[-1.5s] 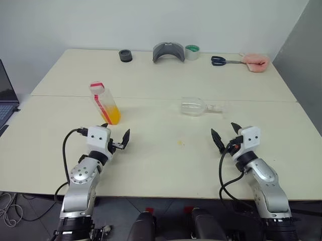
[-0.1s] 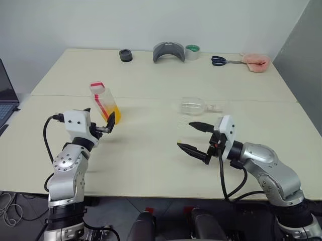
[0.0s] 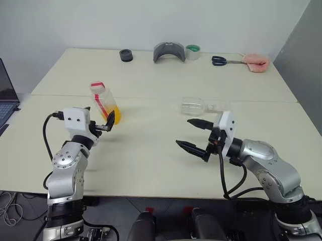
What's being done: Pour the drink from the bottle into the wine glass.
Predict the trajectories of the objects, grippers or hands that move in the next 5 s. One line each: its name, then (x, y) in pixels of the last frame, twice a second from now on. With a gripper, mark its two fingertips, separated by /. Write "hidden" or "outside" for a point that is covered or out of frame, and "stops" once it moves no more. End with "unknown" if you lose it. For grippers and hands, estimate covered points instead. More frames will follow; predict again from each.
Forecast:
clear bottle of orange drink: (106, 104) (106, 104) (106, 104) (106, 104) (111, 104) (138, 112) (164, 116) (176, 120) (181, 121) stops
bottle cap with red stripe: (97, 87) (97, 87) (97, 87) (97, 87) (104, 88) (133, 96) (162, 99) (176, 103) (181, 104) stops
left gripper: (90, 107)/(114, 110) (92, 100)/(116, 103) (93, 94)/(117, 96) (95, 91)/(116, 93) (105, 92)/(119, 94) (138, 99)/(148, 103) (168, 104)/(175, 110) (183, 111)/(188, 119) (188, 113)/(192, 121) stops
right gripper: (176, 141)/(187, 120) (174, 137)/(186, 117) (173, 133)/(185, 114) (173, 132)/(185, 112) (174, 131)/(186, 112) (180, 128)/(193, 109) (178, 121)/(191, 103) (171, 112)/(186, 96) (169, 104)/(180, 94) (172, 112)/(181, 99) (178, 117)/(194, 98)

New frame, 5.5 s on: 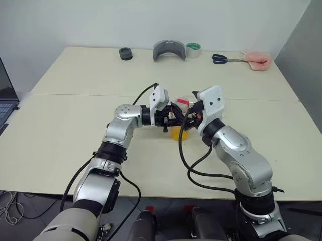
right gripper: (171, 102)/(192, 91) (170, 100)/(181, 93) (172, 115)/(176, 100) (169, 110)/(188, 95) (169, 101)/(187, 91) (172, 109)/(182, 96) (174, 115)/(182, 96) (167, 114)/(182, 92) (172, 105)/(190, 86) (179, 108)/(195, 89) (182, 107)/(199, 88)

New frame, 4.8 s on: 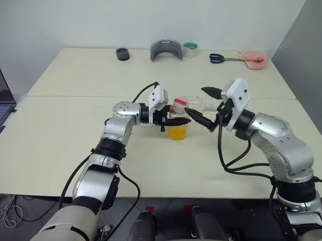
right gripper: (184, 108)/(201, 88) (179, 106)/(196, 87) (174, 104)/(192, 85) (173, 104)/(191, 85) (175, 105)/(191, 86) (175, 106)/(192, 88) (176, 107)/(193, 89) (177, 107)/(194, 89) (176, 109)/(193, 91) (173, 106)/(189, 89) (171, 102)/(179, 92)

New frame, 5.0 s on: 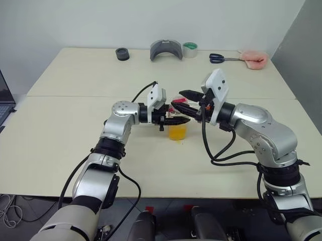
clear bottle of orange drink: (178, 119) (178, 121) (166, 117) (133, 106) (106, 96) (103, 95) (103, 95) (103, 95) (101, 96) stops
bottle cap with red stripe: (180, 102) hidden (231, 146) hidden hidden hidden hidden (228, 144) hidden hidden hidden
clear wine glass: (200, 105) (200, 105) (200, 105) (200, 105) (200, 105) (200, 105) (200, 105) (198, 105) (198, 105) (198, 105) (194, 99)
left gripper: (188, 111)/(191, 119) (188, 113)/(190, 121) (173, 108)/(177, 116) (134, 95)/(143, 99) (99, 85)/(113, 86) (93, 92)/(116, 94) (91, 104)/(115, 107) (133, 125)/(150, 137) (158, 115)/(172, 132) (163, 116)/(176, 133) (159, 127)/(170, 143)
right gripper: (171, 102)/(179, 92) (176, 100)/(180, 95) (200, 116)/(203, 114) (191, 131)/(200, 121) (150, 129)/(161, 112) (147, 126)/(158, 109) (162, 129)/(173, 113) (202, 119)/(212, 103) (201, 111)/(205, 97) (201, 107)/(201, 101) (195, 106)/(196, 101)

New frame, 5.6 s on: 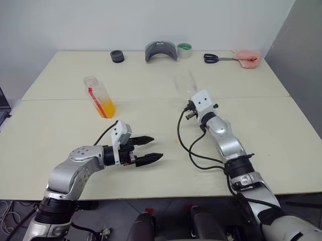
clear wine glass: (188, 93) (176, 95) (159, 98) (159, 99) (160, 99) (160, 99) (160, 101) (160, 101) (162, 101) (165, 100) (165, 100)
left gripper: (154, 139)/(164, 155) (141, 130)/(152, 145) (125, 120)/(139, 134) (120, 110)/(135, 126) (119, 104)/(136, 120) (121, 97)/(138, 113) (120, 97)/(138, 113) (121, 102)/(138, 117) (98, 120)/(119, 127) (89, 112)/(110, 117) (92, 102)/(112, 107)
right gripper: (188, 104)/(191, 101) (175, 105)/(178, 103) (156, 107)/(160, 105) (156, 108)/(161, 106) (157, 108)/(161, 106) (157, 107)/(161, 106) (152, 112)/(167, 105) (160, 119)/(175, 110) (165, 135)/(178, 118) (160, 147)/(171, 126) (158, 147)/(169, 124)

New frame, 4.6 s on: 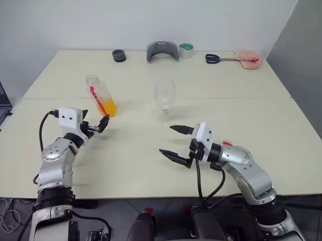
clear bottle of orange drink: (101, 96) (101, 96) (101, 96) (103, 96) (132, 82) (142, 69) (141, 66) (141, 64) (140, 62) (140, 60) (140, 58)
left gripper: (88, 109)/(109, 114) (93, 100)/(113, 105) (91, 95)/(113, 98) (96, 95)/(110, 97) (126, 82)/(139, 85) (141, 61)/(148, 73) (141, 57)/(144, 71) (142, 55)/(140, 69) (141, 52)/(137, 67) (140, 50)/(136, 65) (140, 48)/(135, 63)
right gripper: (159, 149)/(170, 127) (158, 146)/(169, 124) (153, 144)/(164, 121) (154, 144)/(165, 121) (166, 129)/(179, 109) (173, 113)/(190, 98) (176, 110)/(193, 95) (176, 110)/(193, 95) (176, 111)/(192, 95) (174, 111)/(190, 95) (173, 112)/(189, 95)

